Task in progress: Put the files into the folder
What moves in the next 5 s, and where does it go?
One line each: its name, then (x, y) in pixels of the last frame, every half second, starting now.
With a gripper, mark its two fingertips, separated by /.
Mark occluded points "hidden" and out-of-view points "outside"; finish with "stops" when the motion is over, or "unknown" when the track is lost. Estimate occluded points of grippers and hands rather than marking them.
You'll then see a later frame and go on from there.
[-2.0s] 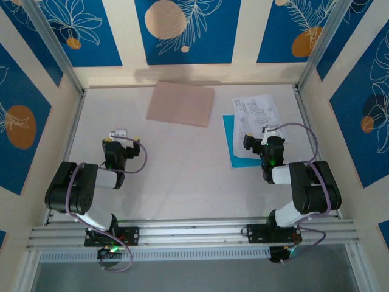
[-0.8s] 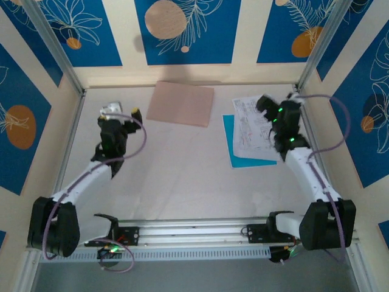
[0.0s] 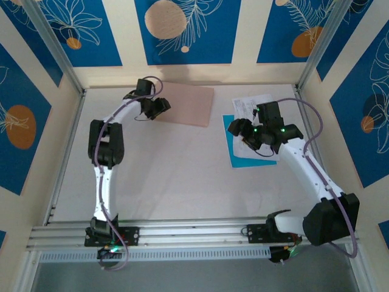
pink folder: (181, 104) (181, 104) (175, 119) (176, 148) (176, 149) (178, 152) (180, 155) (183, 157) (187, 158) stops
robot's left gripper: (161, 114)/(169, 109) (165, 117)/(170, 113) (162, 139)/(164, 137) (179, 170)/(183, 164) (155, 130)/(172, 127) (151, 133)/(166, 136) (152, 145)/(162, 144) (159, 161)/(165, 158) (157, 160)/(165, 154) (159, 175)/(168, 166) (165, 192)/(172, 182)
robot's right gripper: (231, 130)/(242, 139) (232, 135)/(243, 144) (229, 142)/(240, 150) (220, 151)/(231, 158) (211, 155)/(222, 163) (212, 159)/(224, 167) (214, 160)/(226, 167) (210, 152)/(221, 160) (204, 152)/(214, 158) (202, 155)/(213, 161) (202, 157)/(213, 162)

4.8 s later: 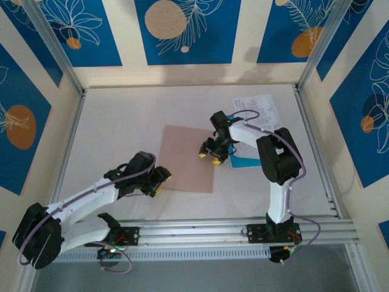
robot's left gripper: (162, 187)/(169, 177) (168, 191)/(173, 181) (173, 185)/(175, 178) (172, 185)/(174, 177) (170, 186)/(172, 180) (173, 184)/(174, 180) (176, 182)/(177, 179) (182, 174)/(182, 174) stops
robot's right gripper: (202, 157)/(213, 162) (202, 158)/(213, 162) (203, 159)/(214, 163) (203, 159)/(214, 163) (204, 159)/(214, 163) (203, 159)/(214, 163) (204, 159)/(215, 164) (206, 155)/(217, 162) (208, 150)/(219, 158) (210, 151)/(218, 159) (210, 156)/(212, 157)

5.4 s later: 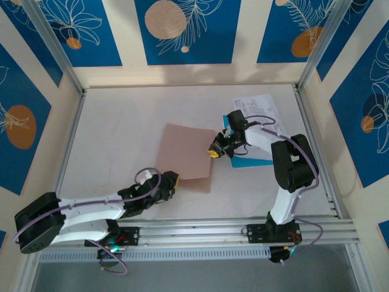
pink folder: (185, 155) (184, 153) (184, 150) (185, 149) (183, 149) (175, 151) (168, 152) (164, 153) (164, 155) (165, 157) (168, 156)
robot's left gripper: (177, 179)/(178, 175) (172, 164)/(182, 158) (193, 151)/(206, 156) (192, 155)/(194, 156) (183, 153)/(184, 153) (169, 152)/(169, 152) (123, 158)/(132, 156) (102, 160)/(114, 151) (168, 149)/(172, 148) (192, 150)/(193, 150) (196, 152)/(198, 152)
robot's right gripper: (209, 153)/(209, 154) (204, 144)/(204, 144) (200, 135)/(200, 135) (200, 135)/(200, 136) (211, 123)/(219, 133) (203, 160)/(205, 163) (203, 162)/(205, 164) (202, 157)/(206, 159) (228, 139)/(232, 143) stops

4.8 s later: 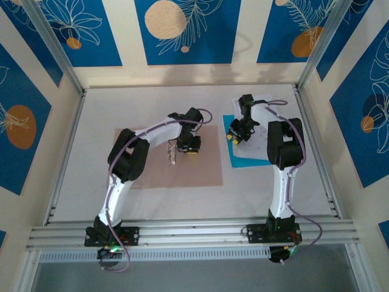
pink folder: (165, 157) (172, 155) (177, 155) (180, 155) (180, 155) (180, 155) (182, 155) (188, 155) stops
white printed sheet: (258, 120) (257, 122) (252, 125) (247, 129) (246, 129) (246, 129) (244, 130) (239, 130) stops
white printed sheet: (255, 131) (253, 132) (249, 137) (243, 142) (243, 142) (242, 142) (238, 142) (230, 141) stops
blue sheet with white border: (249, 140) (247, 142) (245, 145) (245, 145) (245, 145) (245, 146) (241, 145) (232, 142) stops
robot's left gripper: (194, 153)/(195, 153) (200, 151)/(202, 151) (204, 150)/(206, 150) (208, 150)/(211, 150) (194, 139)/(200, 138) (168, 155)/(174, 153) (180, 157)/(185, 155) (187, 153)/(192, 152) (210, 134)/(216, 133) (217, 139)/(223, 139) (215, 140)/(221, 140)
robot's right gripper: (229, 139)/(233, 142) (228, 142)/(231, 145) (225, 147)/(228, 150) (217, 152)/(220, 154) (248, 144)/(251, 148) (264, 150)/(268, 155) (256, 151)/(261, 157) (243, 154)/(250, 159) (252, 137)/(257, 142) (256, 141)/(261, 146) (255, 141)/(261, 146)

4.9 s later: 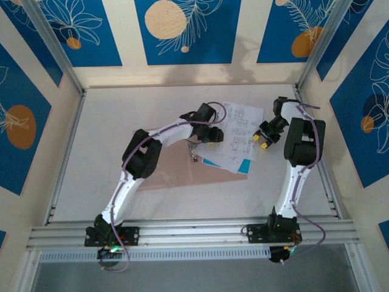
white printed sheet: (238, 130) (236, 130) (235, 130) (235, 130) (236, 130) (236, 131) (233, 130) (227, 128) (198, 140) (181, 152) (177, 155)
robot's left gripper: (215, 141)/(222, 140) (212, 137)/(219, 137) (211, 133)/(218, 132) (211, 136)/(218, 136) (208, 137)/(216, 137) (212, 141)/(218, 140) (218, 140)/(218, 140) (214, 136)/(214, 136) (181, 148)/(181, 148) (160, 163)/(160, 163) (158, 166)/(158, 166)
robot's right gripper: (255, 141)/(261, 146) (257, 143)/(261, 146) (248, 136)/(252, 139) (248, 142)/(251, 145) (249, 142)/(252, 145) (249, 142)/(252, 145) (247, 140)/(253, 144) (251, 120)/(260, 127) (233, 133)/(242, 140) (208, 139)/(217, 144) (191, 143)/(200, 147)

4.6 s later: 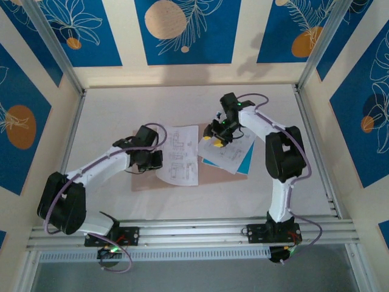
white printed sheet: (178, 155) (177, 155) (176, 155) (175, 155) (175, 158) (174, 159) (174, 159) (178, 153) (184, 143) (190, 134) (185, 130)
robot's left gripper: (159, 165)/(159, 165) (158, 166)/(158, 166) (158, 167)/(158, 167) (158, 168)/(158, 168) (157, 172)/(157, 172) (156, 174)/(156, 174) (156, 175)/(156, 175) (157, 175)/(157, 175) (155, 175)/(158, 174) (140, 174)/(144, 172) (135, 183)/(135, 183)
robot's right gripper: (205, 139)/(213, 144) (191, 144)/(199, 147) (190, 146)/(197, 149) (185, 144)/(191, 147) (186, 156)/(192, 159) (188, 162)/(193, 164) (186, 164)/(190, 166) (187, 167)/(191, 169) (193, 165)/(193, 165) (204, 147)/(204, 147) (198, 142)/(198, 142)

